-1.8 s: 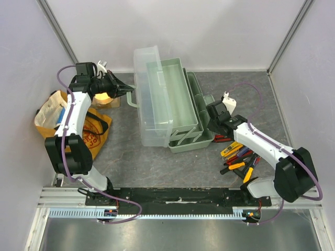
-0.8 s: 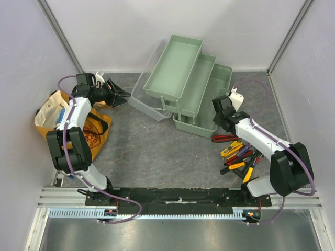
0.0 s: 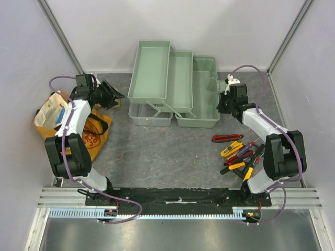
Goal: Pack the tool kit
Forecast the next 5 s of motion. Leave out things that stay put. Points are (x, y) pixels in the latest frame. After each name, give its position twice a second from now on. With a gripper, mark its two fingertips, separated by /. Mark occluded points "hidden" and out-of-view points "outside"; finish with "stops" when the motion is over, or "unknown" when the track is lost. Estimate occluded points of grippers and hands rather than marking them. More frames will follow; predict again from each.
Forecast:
blue and red screwdriver: (247, 148) (247, 148) (247, 148) (247, 148) (246, 148) (246, 145) (247, 122) (207, 99) (176, 84) (172, 86) (173, 86)
robot's left gripper: (118, 102)/(123, 96) (110, 103)/(120, 93) (106, 100)/(115, 90) (107, 100)/(116, 91) (111, 100)/(119, 91) (112, 99)/(120, 91) (113, 98)/(121, 90) (116, 90)/(123, 83) (115, 91)/(122, 84) stops
robot's right gripper: (218, 108)/(218, 108) (219, 99)/(223, 100) (244, 102)/(258, 112) (246, 139)/(253, 145) (245, 145)/(249, 149) (245, 145)/(247, 147) (246, 124)/(248, 125) (198, 74)/(199, 75) (171, 84)/(175, 84) (177, 77)/(186, 78) (225, 87)/(234, 92)

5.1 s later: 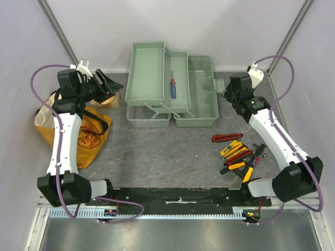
red and black utility knife: (227, 138) (227, 138) (227, 138) (227, 138) (227, 135) (229, 107) (202, 83) (176, 76) (163, 71) (142, 64) (140, 78)
robot's left gripper: (115, 92)/(122, 86) (115, 93)/(123, 87) (116, 95)/(123, 89) (116, 96)/(123, 90) (116, 96)/(123, 90) (123, 96)/(130, 91) (157, 91)/(164, 93) (172, 92)/(180, 95) (171, 93)/(173, 93) (149, 81)/(151, 81) (144, 89)/(146, 88)
robot's right gripper: (228, 91)/(237, 96) (237, 116)/(247, 123) (229, 131)/(236, 138) (225, 134)/(232, 141) (225, 132)/(228, 136) (232, 105)/(236, 109) (201, 76)/(206, 79) (172, 78)/(176, 79) (167, 78)/(175, 80) (184, 67)/(199, 73) (199, 80)/(216, 87)

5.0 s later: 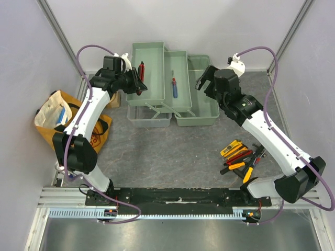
red and black utility knife: (140, 78) (141, 83) (140, 87) (139, 87) (139, 87) (139, 87) (139, 87) (139, 87) (139, 87) hidden hidden
yellow utility knife: (230, 147) (230, 147) (230, 147) (230, 147) (230, 147) (230, 147) (229, 146) (232, 111) (207, 87) (192, 78) (170, 72)
robot's left gripper: (144, 89)/(146, 88) (142, 93)/(147, 91) (136, 90)/(142, 87) (125, 79)/(137, 75) (122, 79)/(136, 75) (121, 79)/(135, 75) (121, 79)/(135, 75) (135, 80)/(146, 78) (171, 87)/(179, 90) (184, 91)/(190, 94) (181, 87)/(181, 87)
robot's right gripper: (199, 80)/(216, 88) (202, 84)/(219, 93) (205, 86)/(221, 95) (224, 107)/(238, 118) (229, 142)/(236, 148) (227, 143)/(232, 148) (228, 145)/(231, 147) (233, 116)/(235, 118) (209, 83)/(211, 84) (189, 79)/(191, 79) (186, 76)/(201, 81)

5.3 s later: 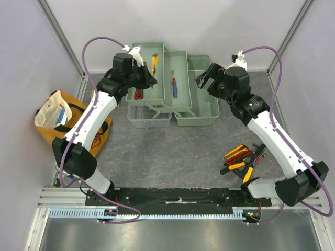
yellow utility knife: (154, 69) (151, 78) (153, 85) (154, 85) stops
orange-yellow and black utility knife: (234, 152) (234, 152) (234, 152) (234, 152) (234, 151) (234, 144) (235, 125) (226, 104) (201, 86) (189, 84) (170, 84)
robot's left gripper: (156, 82)/(156, 82) (152, 91)/(152, 91) (144, 91)/(152, 89) (138, 82)/(146, 79) (139, 81)/(147, 78) (138, 81)/(146, 78) (140, 80)/(148, 78) (161, 82)/(167, 82) (185, 91)/(192, 93) (188, 92)/(188, 92) (160, 85)/(160, 85)
robot's right gripper: (197, 78)/(213, 86) (219, 103)/(231, 114) (224, 113)/(237, 124) (232, 129)/(244, 140) (230, 145)/(238, 153) (229, 147)/(236, 154) (232, 145)/(235, 149) (234, 97)/(238, 101) (194, 85)/(198, 87) (188, 82)/(191, 84) (191, 75)/(203, 81)

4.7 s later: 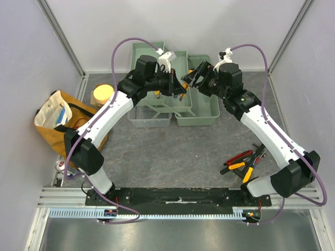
orange-yellow and black utility knife: (187, 84) (161, 84) (145, 86) stops
red and black utility knife: (239, 157) (239, 157) (239, 157) (239, 157) (239, 157) (239, 157) (239, 157) (237, 152) (234, 130) (215, 95) (193, 85)
robot's left gripper: (185, 91)/(185, 91) (146, 85)/(146, 85) (145, 92)/(148, 91) (139, 85)/(145, 83) (139, 81)/(145, 79) (139, 82)/(146, 80) (140, 84)/(146, 82) (140, 84)/(146, 82) (148, 83)/(154, 82) (175, 89)/(182, 91) (184, 91)/(190, 94)
robot's right gripper: (183, 78)/(195, 84) (195, 78)/(208, 85) (203, 91)/(216, 100) (222, 120)/(236, 130) (235, 144)/(249, 156) (235, 148)/(247, 158) (238, 155)/(243, 159) (238, 155)/(244, 160) (235, 127)/(239, 132) (219, 86)/(223, 90) (189, 80)/(194, 82)

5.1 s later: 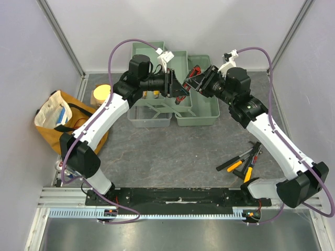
red and black utility knife: (188, 85) (174, 80) (152, 74) (157, 80) (159, 83) stops
black-handled claw hammer: (239, 157) (239, 157) (239, 157) (239, 157) (239, 157) (239, 157) (238, 156) (237, 155) (237, 154) (233, 138) (232, 126)
robot's left gripper: (186, 92)/(189, 93) (174, 87)/(175, 87) (156, 81)/(157, 80) (158, 86)/(161, 84) (156, 86)/(162, 82) (146, 76)/(155, 72) (140, 76)/(151, 71) (138, 77)/(150, 73) stops
robot's right gripper: (186, 80)/(191, 83) (188, 76)/(201, 83) (194, 82)/(207, 90) (197, 87)/(210, 96) (201, 88)/(214, 97) (216, 108)/(231, 119) (230, 147)/(240, 155) (232, 153)/(239, 159) (234, 155)/(236, 157) (233, 145)/(233, 145) (229, 113)/(229, 113)

